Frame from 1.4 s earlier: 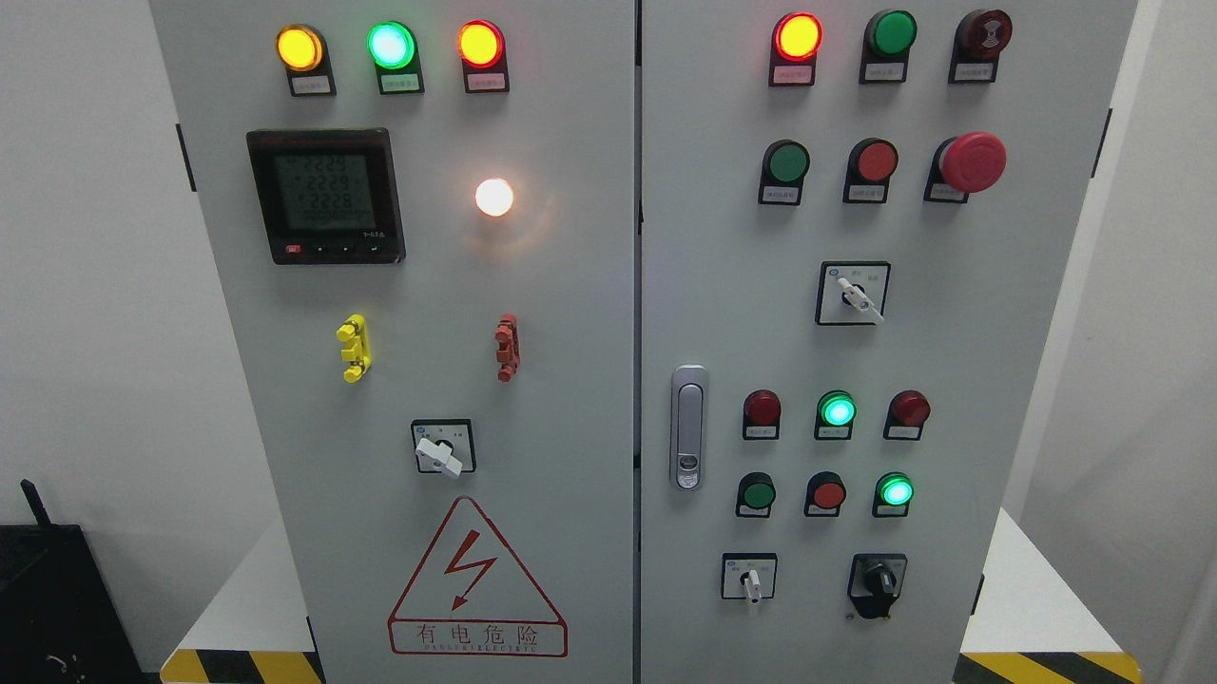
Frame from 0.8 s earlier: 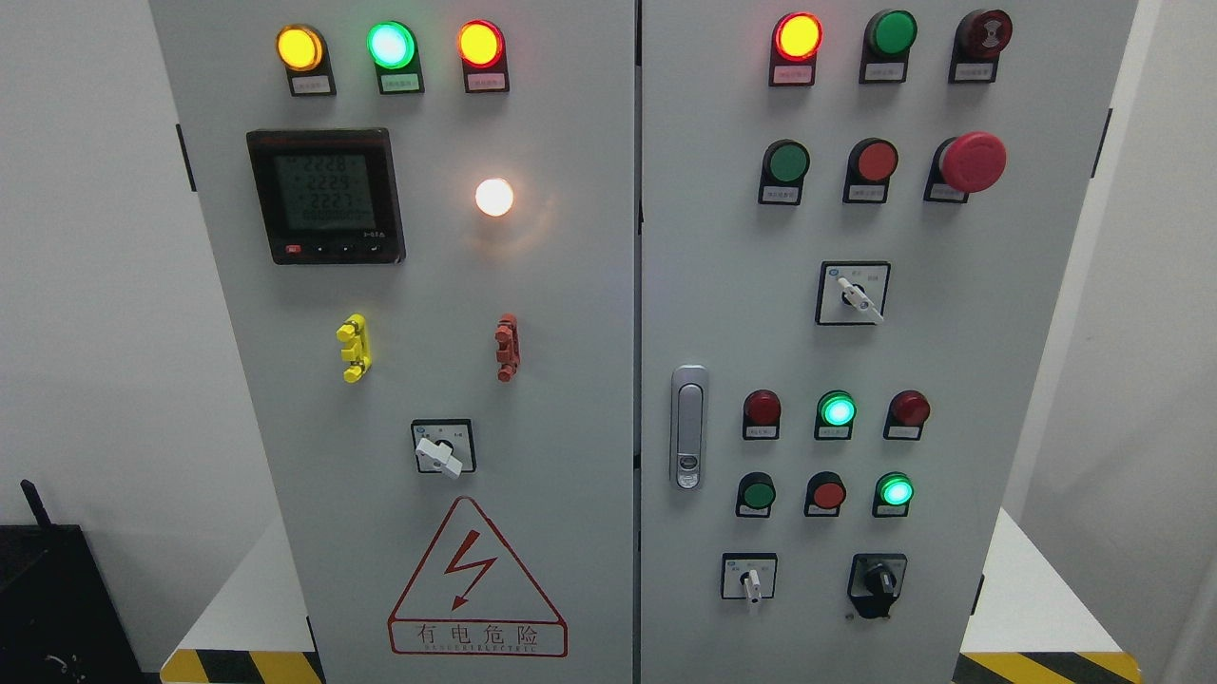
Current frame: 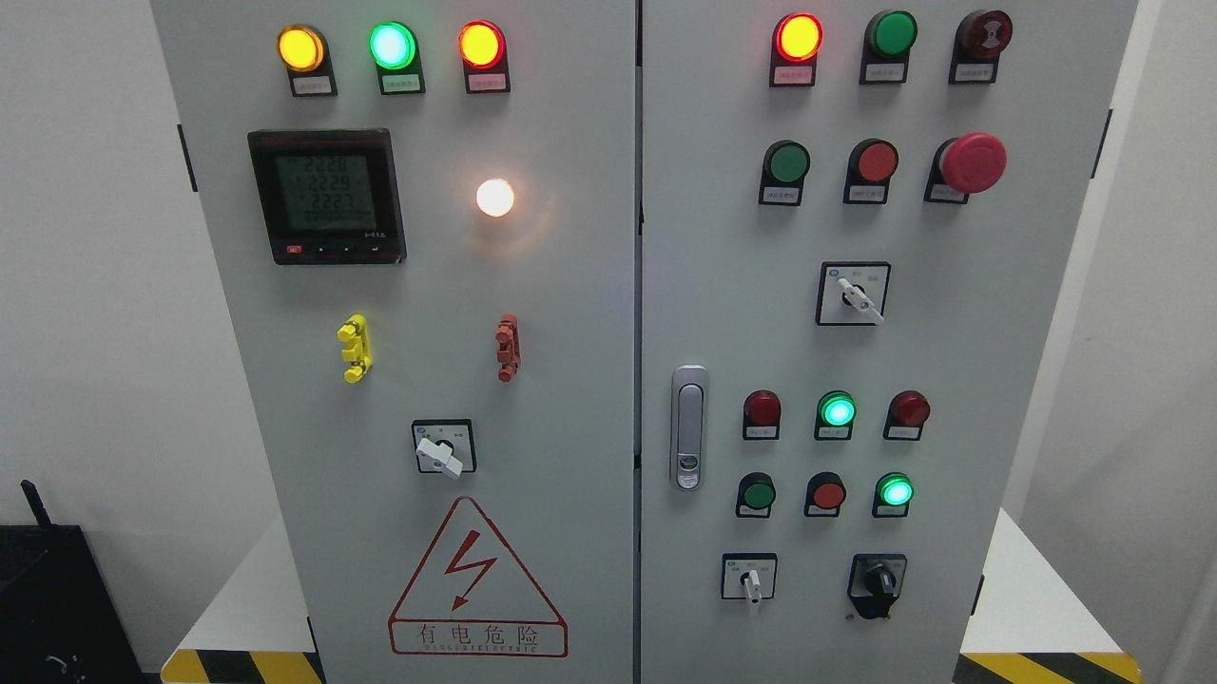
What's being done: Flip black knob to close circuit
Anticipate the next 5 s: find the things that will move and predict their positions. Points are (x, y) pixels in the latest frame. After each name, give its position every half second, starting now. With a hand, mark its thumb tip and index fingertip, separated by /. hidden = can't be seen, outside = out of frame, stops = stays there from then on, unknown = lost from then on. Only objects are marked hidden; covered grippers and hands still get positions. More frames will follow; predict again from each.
right robot hand: outside outside outside outside outside (861, 665)/(945, 654) (857, 648)/(939, 642) (854, 622)/(934, 623) (857, 613)/(935, 613) (862, 610)/(940, 610) (869, 608)/(947, 611)

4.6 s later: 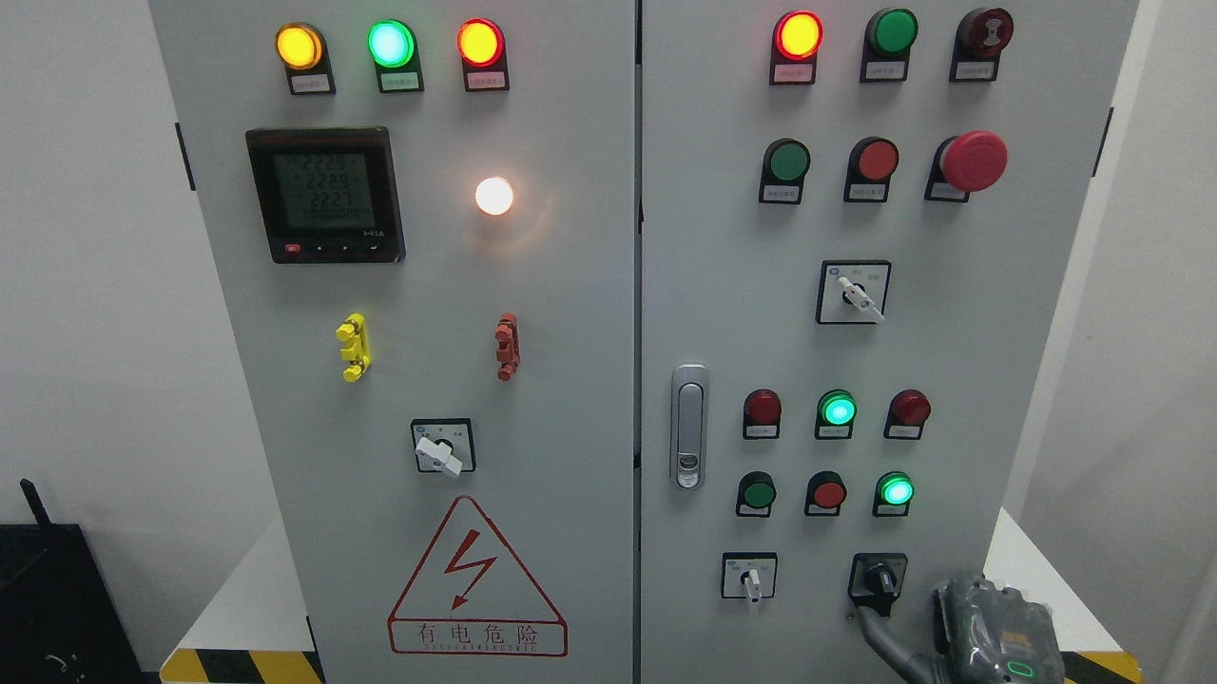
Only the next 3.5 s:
right robot hand: (863, 610)/(941, 610) (872, 609)/(949, 611) (881, 610)/(957, 614) (880, 612)/(957, 619) (871, 616)/(947, 627) (855, 643)/(926, 654) outside outside

